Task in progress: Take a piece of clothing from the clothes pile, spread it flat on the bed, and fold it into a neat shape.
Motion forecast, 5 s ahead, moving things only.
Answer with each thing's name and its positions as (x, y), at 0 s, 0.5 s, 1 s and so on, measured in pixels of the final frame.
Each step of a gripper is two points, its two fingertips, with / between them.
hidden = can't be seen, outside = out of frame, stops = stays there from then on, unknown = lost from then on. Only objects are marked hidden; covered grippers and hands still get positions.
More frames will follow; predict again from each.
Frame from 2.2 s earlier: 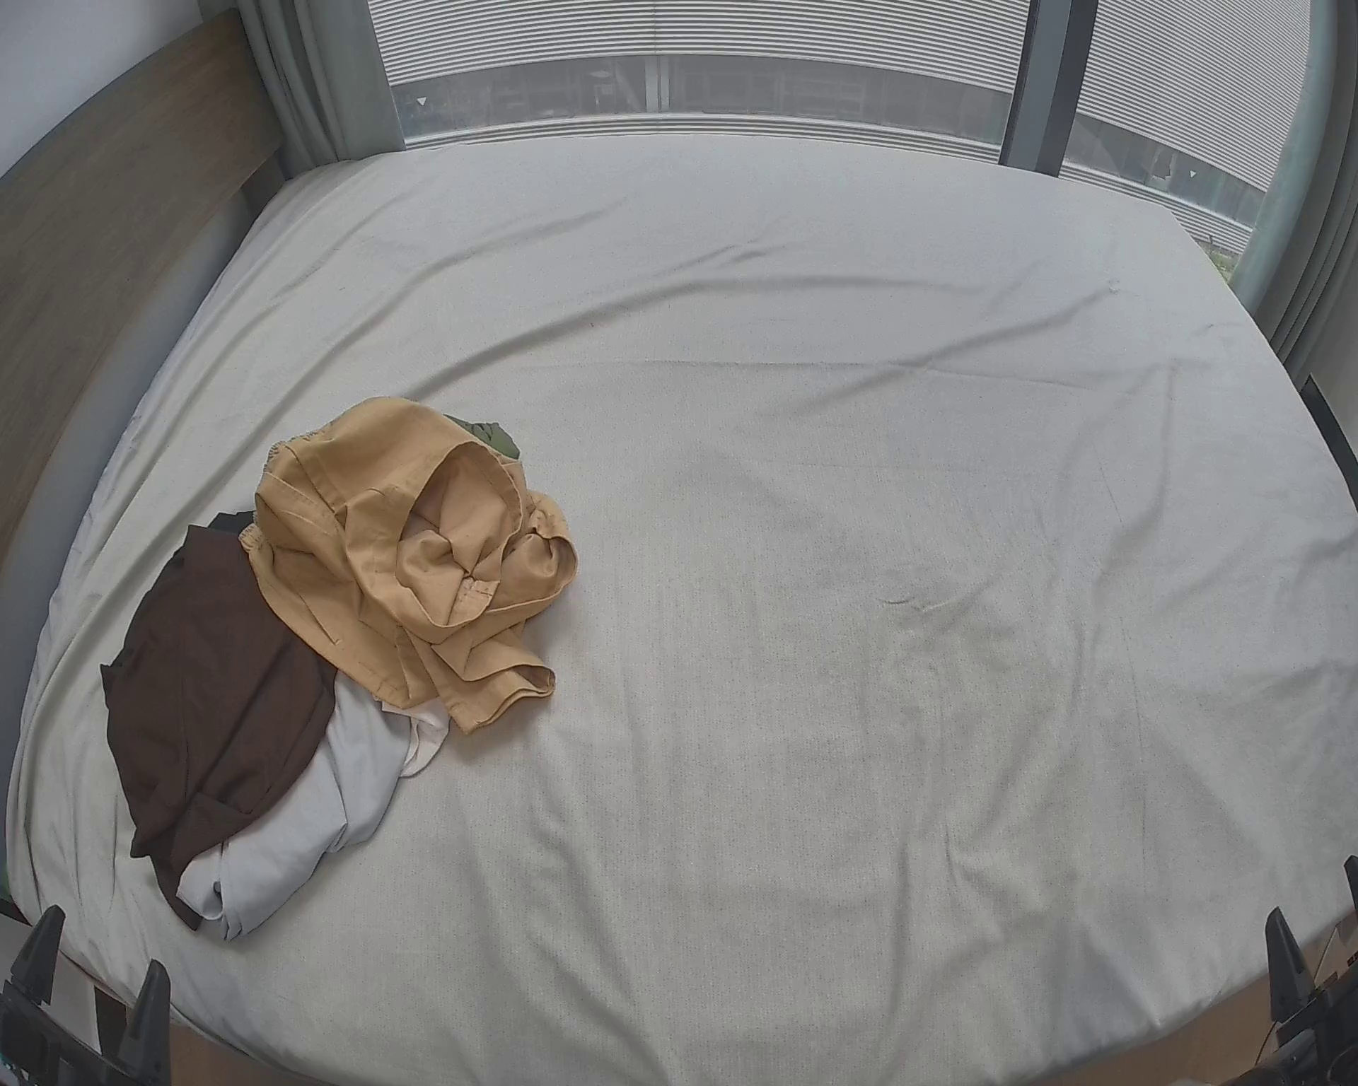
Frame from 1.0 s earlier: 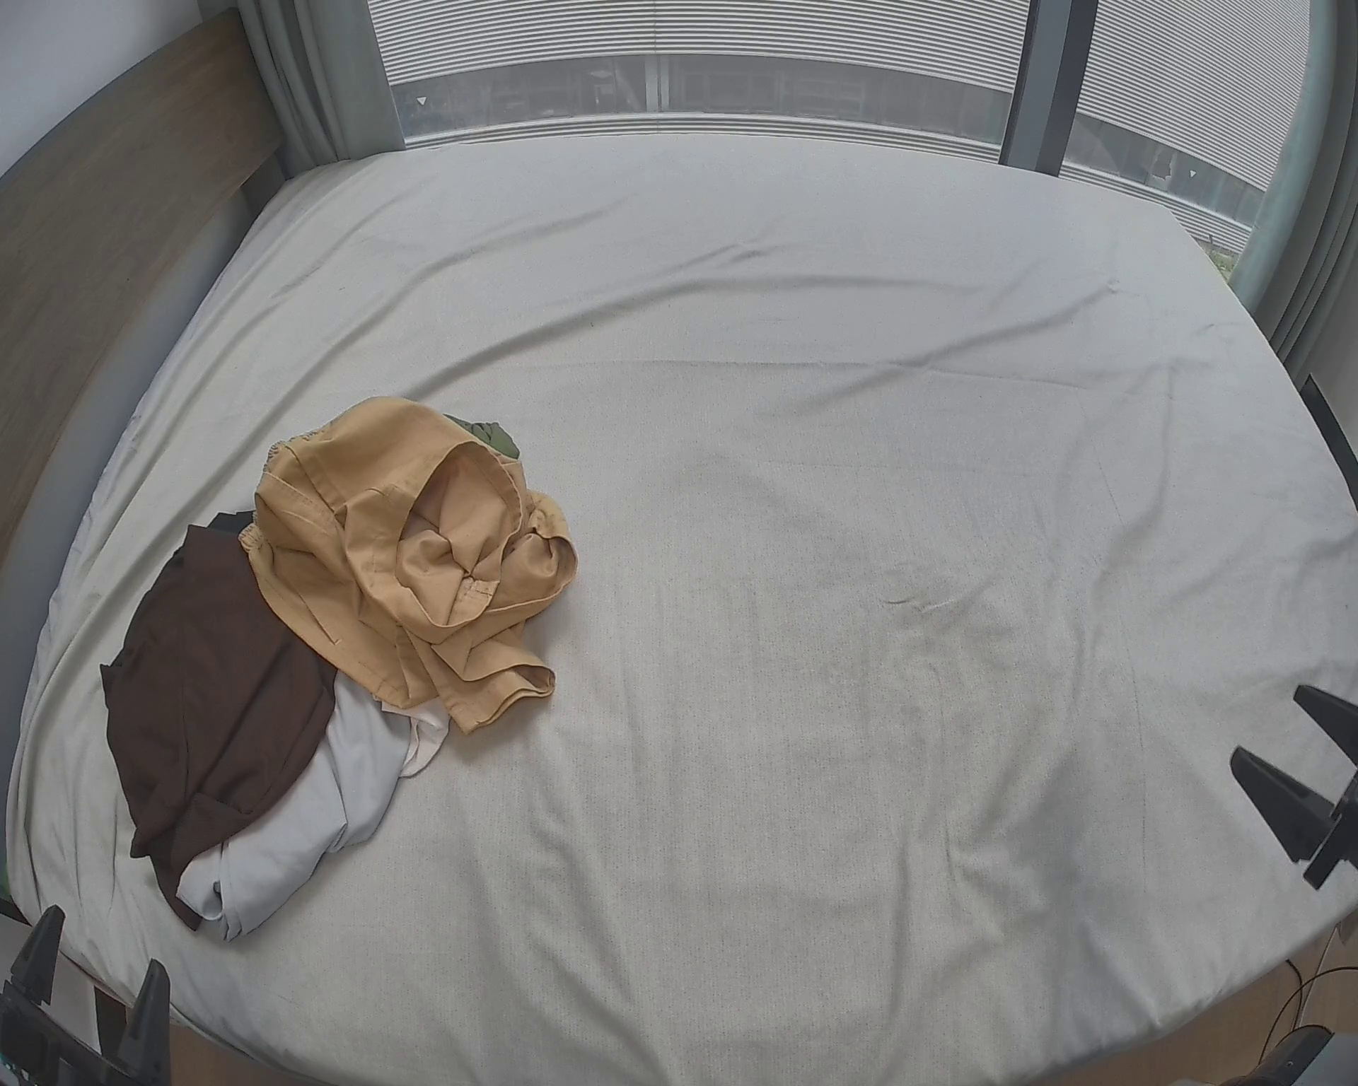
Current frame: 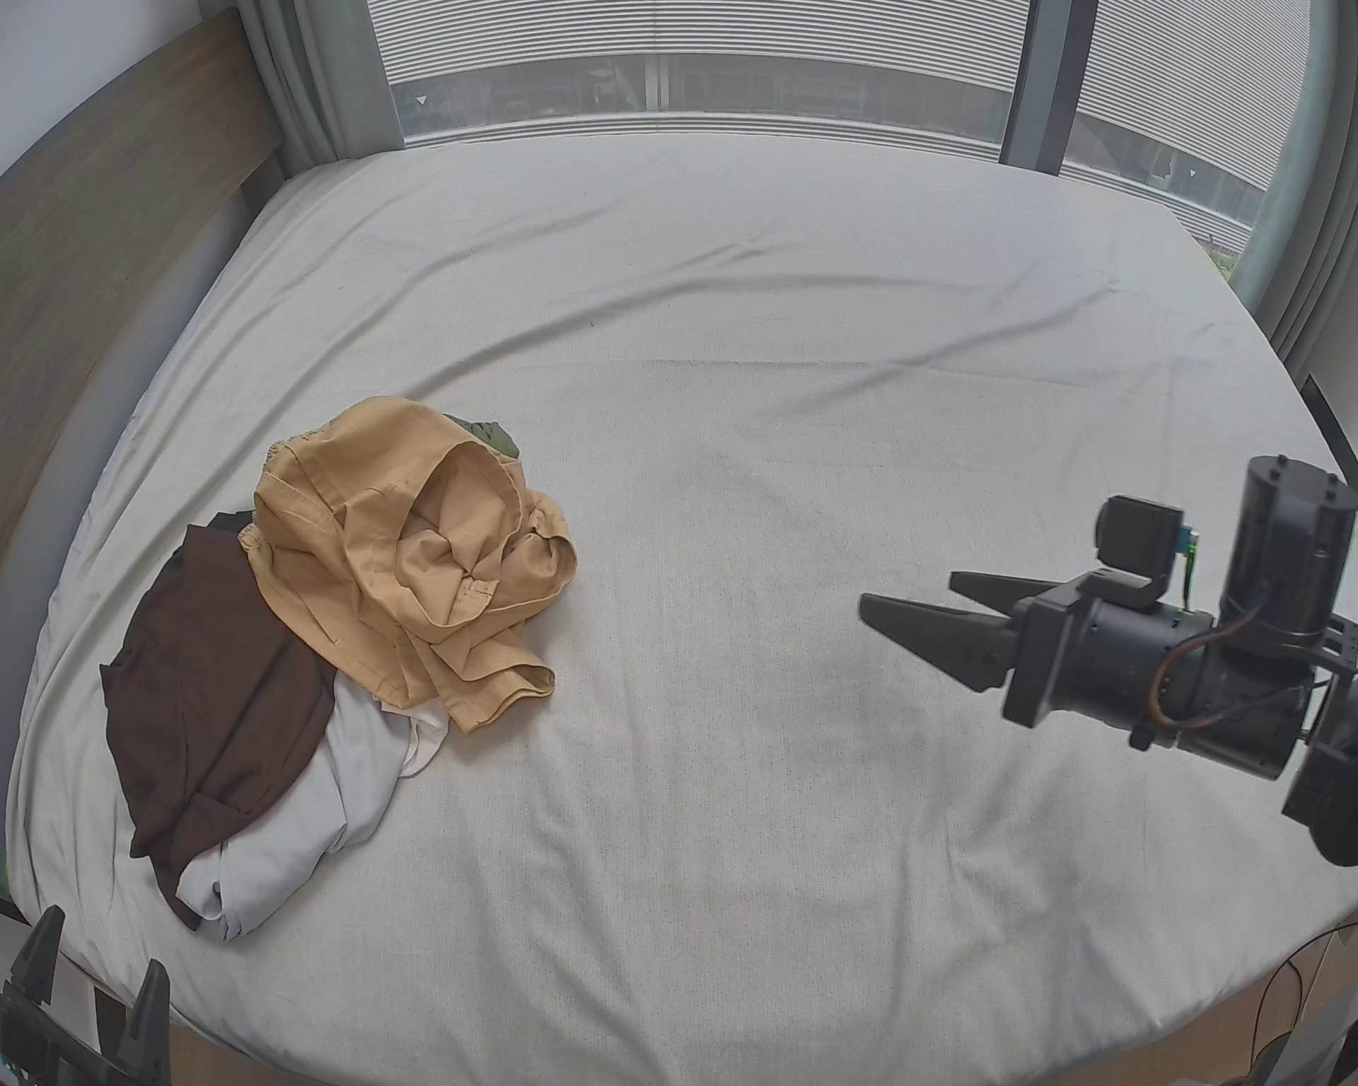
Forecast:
robot's right gripper: (850, 592)/(942, 571) (665, 632)/(776, 617) (569, 667)/(679, 659) (496, 675)/(604, 680) (468, 675)/(572, 693) (458, 675)/(557, 701) (509, 718)/(538, 726) (526, 737)/(534, 739) (462, 707)/(556, 732) (470, 693)/(563, 721) (465, 670)/(559, 704)

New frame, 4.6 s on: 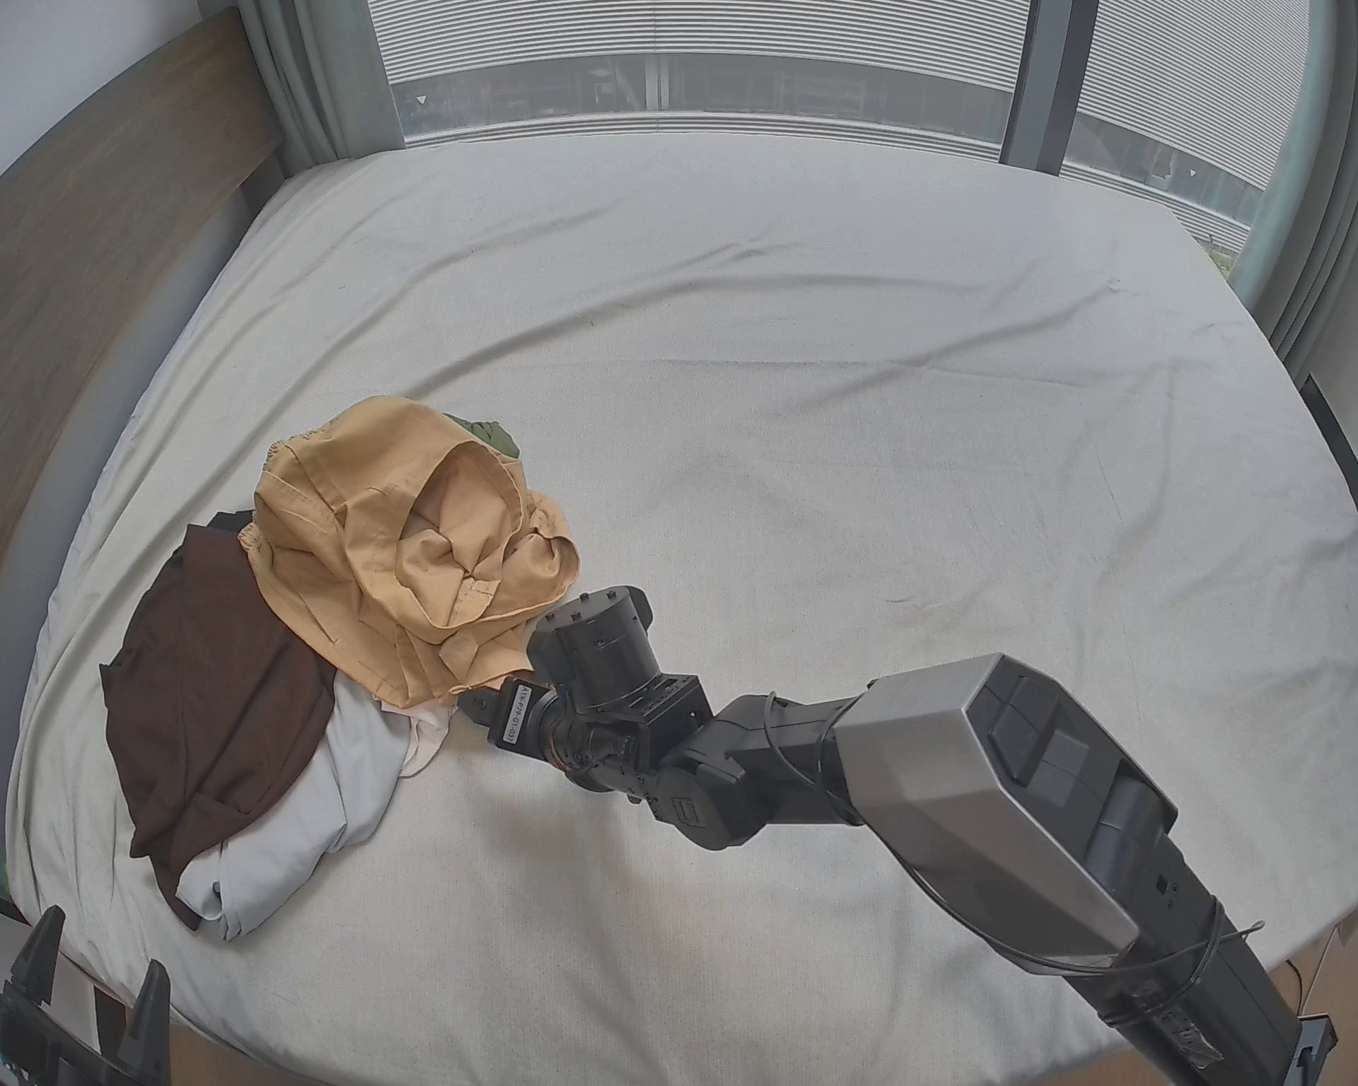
robot's right gripper: (470, 687)/(563, 718) (464, 663)/(559, 698) (470, 678)/(564, 713) (500, 715)/(568, 739) (562, 803)/(570, 805) (529, 789)/(603, 793) (633, 890)/(738, 863) (809, 960)/(938, 883) (1088, 804)/(1207, 706) (1319, 720)/outside (1270, 690)/(1292, 703)

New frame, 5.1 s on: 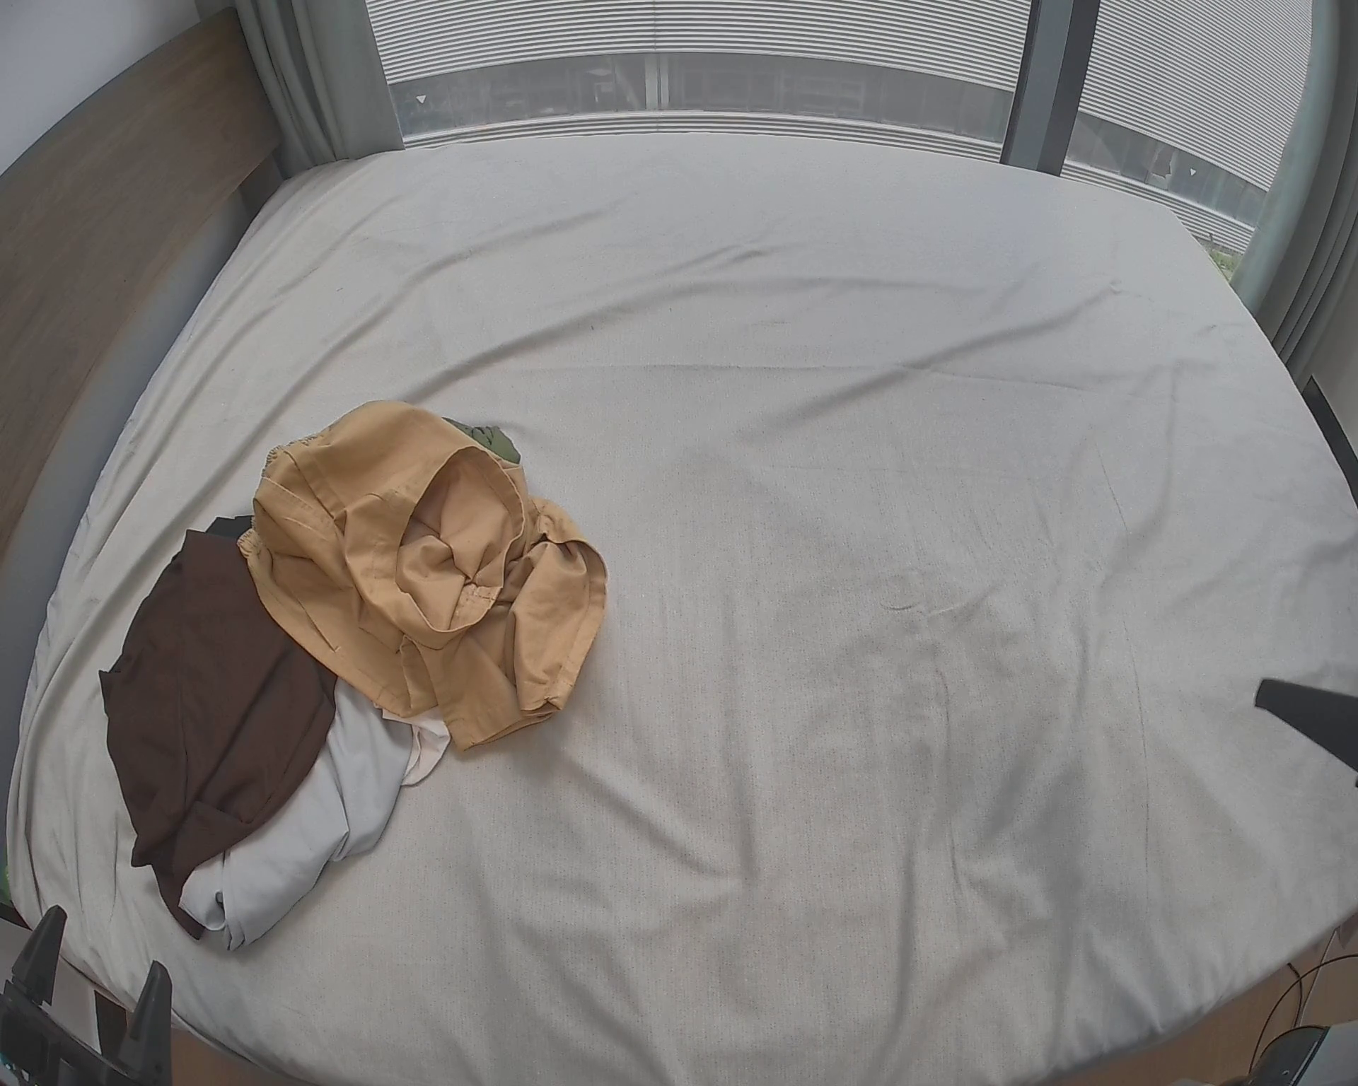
tan shorts: (427, 571) (427, 571) (427, 571) (427, 571) (427, 571) (427, 571) (427, 571) (432, 573) (442, 580) (484, 623) (542, 675)
robot's right gripper: (1255, 670)/(1273, 690) (974, 700)/(1039, 720) (762, 661)/(855, 691) (628, 656)/(730, 684) (537, 678)/(637, 700) (492, 700)/(589, 714) (482, 699)/(576, 709) (527, 712)/(538, 713) (584, 718)/(595, 719) (715, 758)/(727, 757) (770, 777)/(782, 776)

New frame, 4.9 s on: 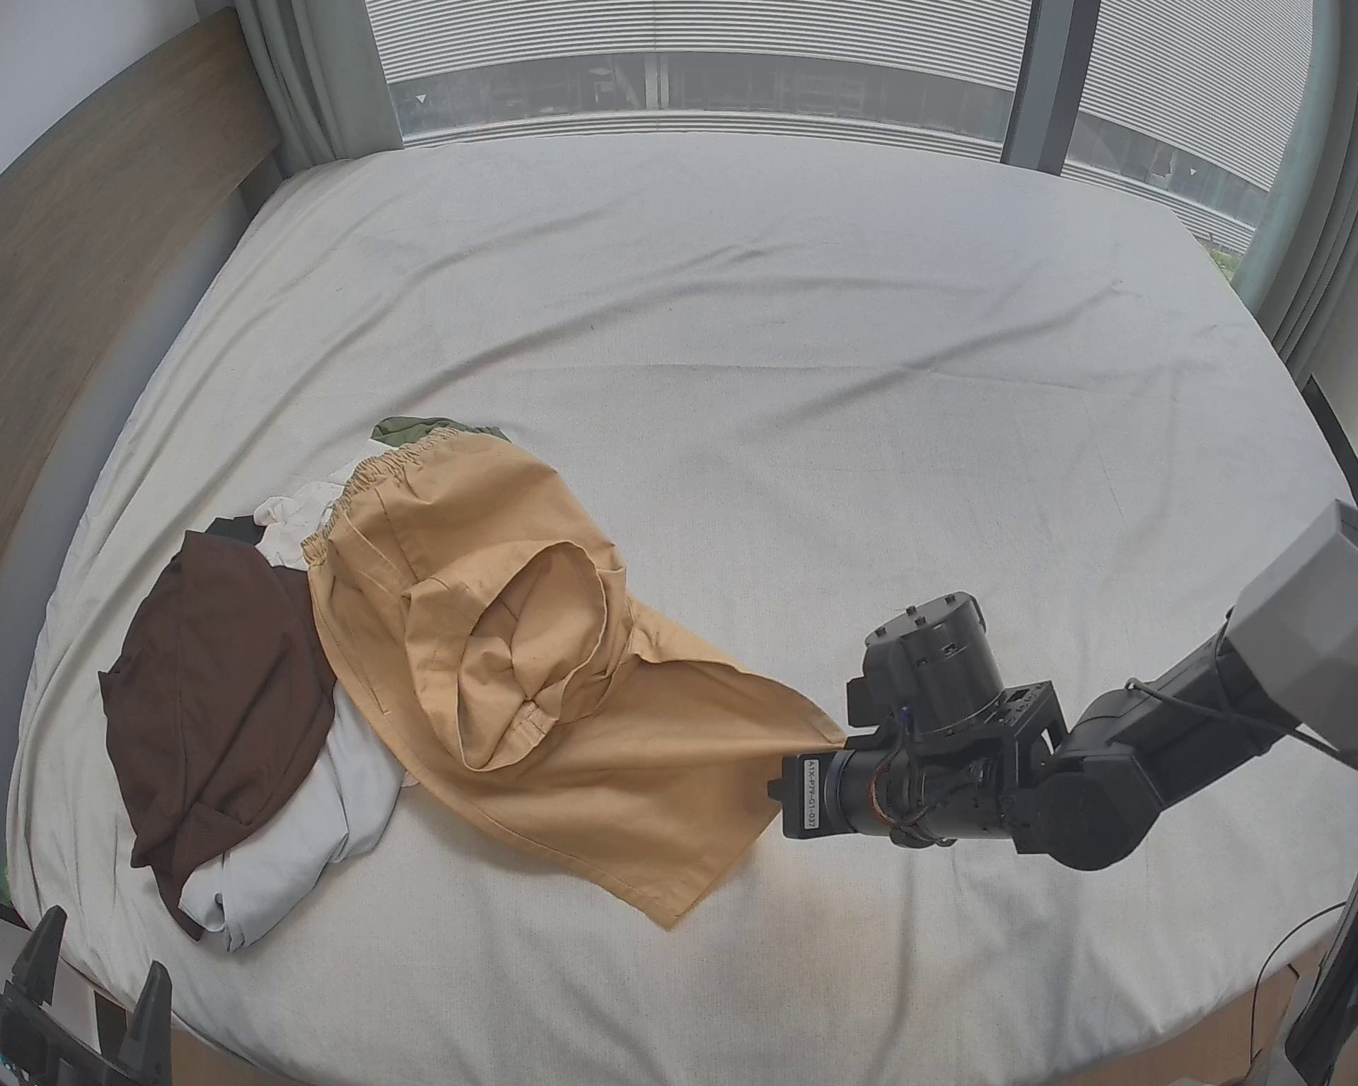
tan shorts: (539, 672) (562, 689) (619, 721) (676, 753) (727, 768) (754, 772) (766, 771) (779, 770) stops
robot's left gripper: (62, 908)/(157, 964) (62, 908)/(157, 964) (62, 908)/(157, 964) (62, 908)/(157, 964) (62, 908)/(157, 964) (62, 908)/(157, 964) (62, 908)/(157, 964) (62, 908)/(157, 964) (62, 908)/(157, 964) (34, 883)/(126, 945) (27, 778)/(78, 870)
robot's right gripper: (771, 781)/(783, 780) (803, 827)/(816, 825) (874, 872)/(886, 869) (958, 886)/(969, 884) (1027, 859)/(1037, 858) (1082, 830)/(1091, 831) (1072, 791)/(1083, 792) (1024, 817)/(1102, 816) (993, 831)/(1066, 814) (917, 807)/(991, 786) (830, 787)/(912, 771)

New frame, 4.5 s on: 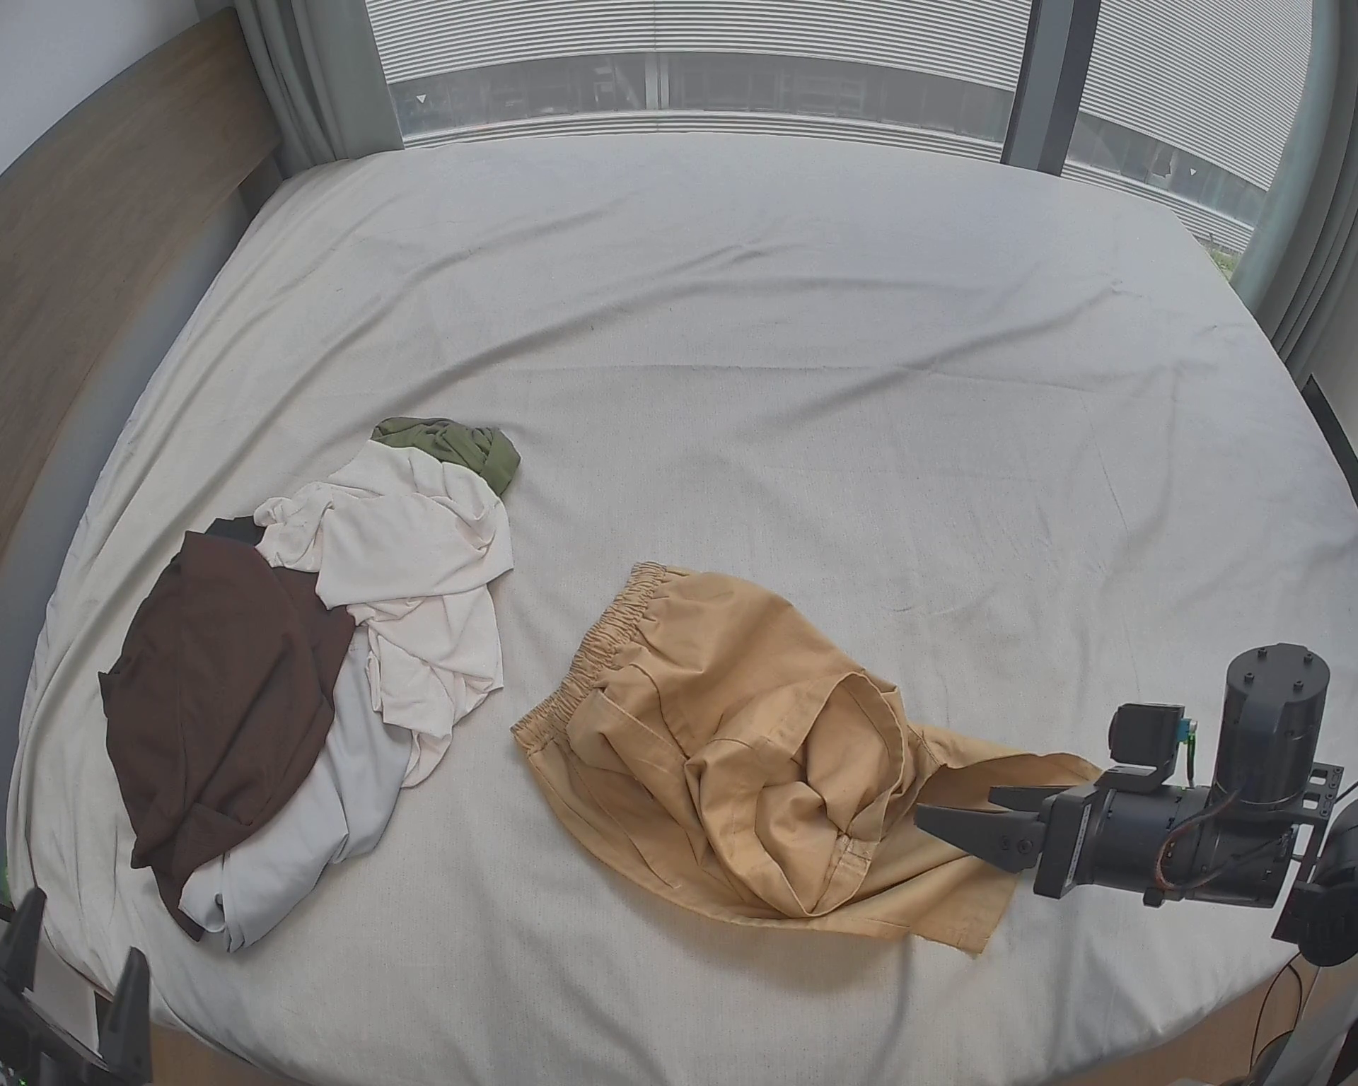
robot's left gripper: (34, 883)/(126, 945) (27, 778)/(78, 870) (201, 594)/(244, 633) (370, 628)/(429, 657) (464, 662)/(517, 662) (524, 625)/(578, 620) (550, 650)/(607, 642) (581, 681)/(637, 671) (608, 762)/(659, 766) (608, 747)/(668, 758) (619, 687)/(678, 684)
robot's right gripper: (917, 807)/(991, 786) (830, 787)/(912, 771) (779, 780)/(863, 770) (752, 774)/(838, 766) (754, 751)/(838, 748) (829, 670)/(897, 676) (838, 675)/(905, 680) (836, 685)/(903, 689) (833, 690)/(901, 694) (825, 698)/(894, 701) (823, 702)/(893, 705)

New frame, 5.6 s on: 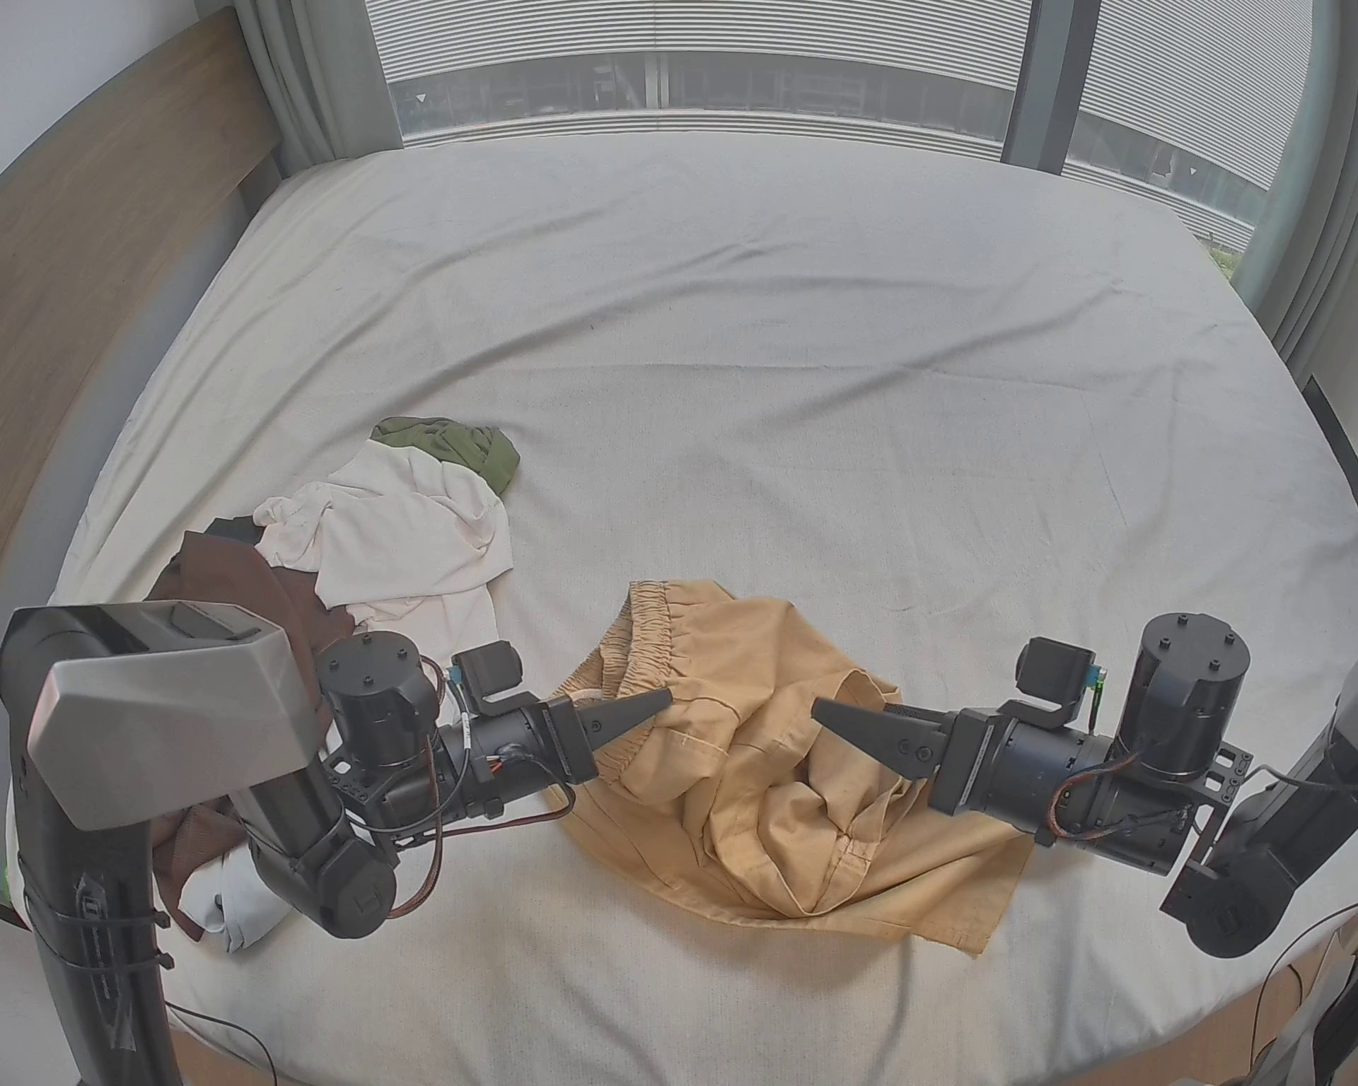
tan shorts: (783, 772) (778, 774) (764, 770) (770, 772) (770, 772) (764, 768) (755, 755) (750, 734) (751, 736) (743, 745) (746, 748)
robot's left gripper: (658, 695)/(663, 695) (592, 695)/(595, 694) (538, 673)/(541, 672) (563, 706)/(566, 706) (566, 704)/(569, 704) (525, 647)/(527, 645) (484, 611)/(485, 609) (460, 554)/(461, 552) (472, 552)/(473, 550) (481, 555)/(482, 553) (490, 562)/(491, 560)
robot's right gripper: (818, 705)/(888, 707) (804, 734)/(877, 732) (745, 787)/(823, 778) (698, 791)/(778, 778) (734, 779)/(738, 779) (825, 736)/(828, 735) (931, 671)/(932, 670) (991, 603)/(992, 603) (1009, 632)/(1010, 632) (959, 723)/(961, 723) (908, 713)/(941, 708)

